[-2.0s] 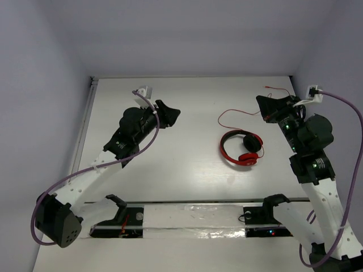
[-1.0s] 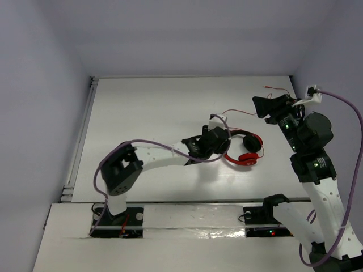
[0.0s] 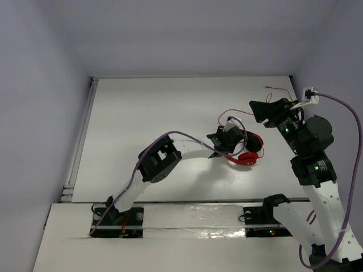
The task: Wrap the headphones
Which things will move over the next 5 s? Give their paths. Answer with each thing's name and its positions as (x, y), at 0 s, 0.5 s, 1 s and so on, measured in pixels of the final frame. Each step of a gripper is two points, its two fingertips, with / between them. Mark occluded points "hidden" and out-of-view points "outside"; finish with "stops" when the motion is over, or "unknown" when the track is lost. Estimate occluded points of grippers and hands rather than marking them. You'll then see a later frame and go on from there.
red and black wired headphones: (242, 147) (235, 149) (202, 119) (178, 90) (178, 76) (172, 61) (164, 50) (157, 52) (146, 72) (148, 78) (178, 101)
robot's left gripper: (220, 142)/(229, 146) (218, 141)/(221, 142) (175, 104)/(178, 104) (150, 75)/(153, 75) (158, 62)/(161, 62) (157, 52)/(159, 52) (149, 45)/(151, 45) (145, 52)/(147, 51) (132, 91)/(133, 89) (136, 91)/(138, 89) (158, 103)/(161, 102)
robot's right gripper: (251, 101)/(259, 102) (254, 101)/(255, 101) (238, 90)/(238, 90) (220, 111)/(226, 97) (212, 111)/(220, 103) (209, 107)/(218, 102) (208, 109)/(215, 106) (195, 119)/(195, 119) (205, 138)/(205, 138) (181, 141)/(181, 141) (186, 122)/(186, 122)

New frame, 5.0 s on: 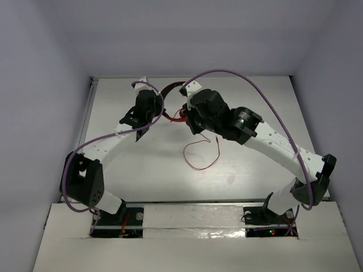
red and black wired headphones: (180, 102) (186, 119) (190, 127) (189, 125) (183, 119) (175, 99) (175, 90) (175, 81) (170, 69) (164, 56) (154, 62)
robot's left gripper: (160, 104)/(162, 103) (166, 116)/(169, 116) (173, 122)/(176, 122) (172, 119)/(174, 119) (168, 110)/(171, 110) (157, 94)/(160, 94) (155, 86)/(157, 85) (159, 83)/(161, 82) (151, 57)/(153, 56) (147, 58)/(149, 56) (135, 71)/(137, 69)
robot's right gripper: (187, 121)/(187, 121) (203, 107)/(203, 107) (216, 94)/(216, 94) (222, 100)/(222, 100) (220, 104)/(220, 104) (201, 118)/(201, 118) (181, 124)/(185, 122) (176, 128)/(181, 123) (178, 136)/(182, 131) (181, 139)/(181, 139) (178, 148)/(178, 148)

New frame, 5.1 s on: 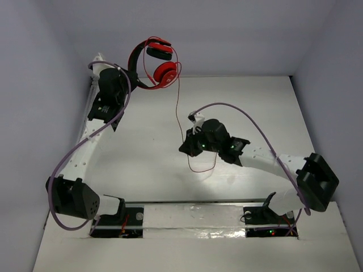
red and black wired headphones: (153, 63) (170, 81) (179, 103) (186, 125) (191, 138) (188, 127) (184, 116) (181, 106) (180, 99) (181, 94) (181, 92)
robot's left gripper: (134, 75)/(136, 73) (146, 88)/(149, 86) (161, 110)/(164, 110) (168, 122)/(171, 122) (172, 125)/(174, 126) (171, 120)/(174, 121) (170, 102)/(173, 103) (164, 95)/(167, 95) (164, 86)/(167, 87) (164, 83)/(166, 83) (164, 81)/(166, 81)
robot's right gripper: (179, 148)/(179, 148) (182, 152)/(182, 152) (194, 136)/(194, 136) (205, 122)/(205, 122) (214, 115)/(214, 115) (214, 118)/(216, 117) (205, 119)/(211, 117) (202, 120)/(206, 117) (190, 126)/(194, 123) (197, 123)/(200, 122) (200, 125)/(206, 123)

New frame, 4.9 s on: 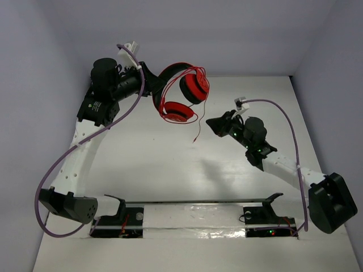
red and black wired headphones: (181, 92) (181, 92) (180, 91) (181, 90) (181, 90) (181, 90) (181, 89) (181, 90) (179, 83) (178, 84) (178, 94)
robot's left gripper: (164, 81)/(166, 81) (164, 81)/(166, 81) (164, 80)/(166, 80) (164, 79)/(166, 79) (164, 79)/(166, 79) (164, 78)/(166, 79) (165, 78)/(167, 78) (165, 78)/(167, 79) (160, 76)/(163, 75) (152, 85)/(155, 83) (155, 98)/(158, 96)
robot's right gripper: (205, 121)/(207, 120) (198, 131)/(205, 129) (192, 132)/(193, 132) (198, 130)/(206, 128) (197, 131)/(204, 129) (199, 132)/(202, 131) (198, 128)/(206, 126) (186, 131)/(190, 130) (186, 131)/(186, 131) (179, 149)/(179, 149) (180, 163)/(180, 163)

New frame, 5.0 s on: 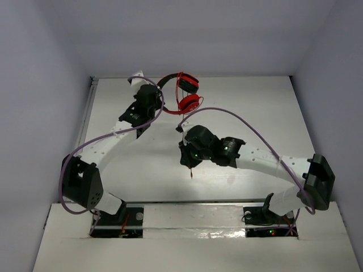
red and black wired headphones: (178, 94) (183, 125) (188, 145) (189, 149) (191, 146) (190, 146) (188, 139) (188, 133) (189, 117) (188, 109) (191, 105)
robot's left gripper: (155, 98)/(158, 96) (159, 122)/(161, 122) (167, 136)/(170, 136) (170, 138)/(173, 138) (173, 133)/(176, 134) (173, 132)/(175, 133) (173, 126)/(176, 127) (171, 121)/(174, 122) (169, 109)/(172, 110) (168, 105)/(171, 105) (172, 102)/(175, 102)
robot's right gripper: (180, 163)/(180, 163) (189, 152)/(189, 152) (194, 140)/(194, 140) (202, 137)/(202, 137) (212, 127)/(214, 126) (211, 130)/(215, 129) (213, 130)/(223, 129) (208, 136)/(218, 134) (202, 141)/(211, 139) (209, 140)/(218, 140) (226, 133)/(226, 133)

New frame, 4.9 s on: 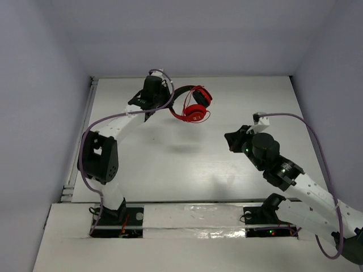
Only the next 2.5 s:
red and black wired headphones: (191, 104) (193, 110) (194, 113) stops
robot's left gripper: (171, 102)/(173, 101) (175, 110)/(178, 109) (175, 111)/(178, 111) (172, 112)/(181, 111) (157, 92)/(178, 88) (132, 90)/(156, 83)
robot's right gripper: (226, 133)/(226, 133) (226, 134)/(229, 135) (226, 133)/(232, 133) (229, 131)/(236, 131) (239, 120)/(246, 120) (263, 114)/(273, 115)

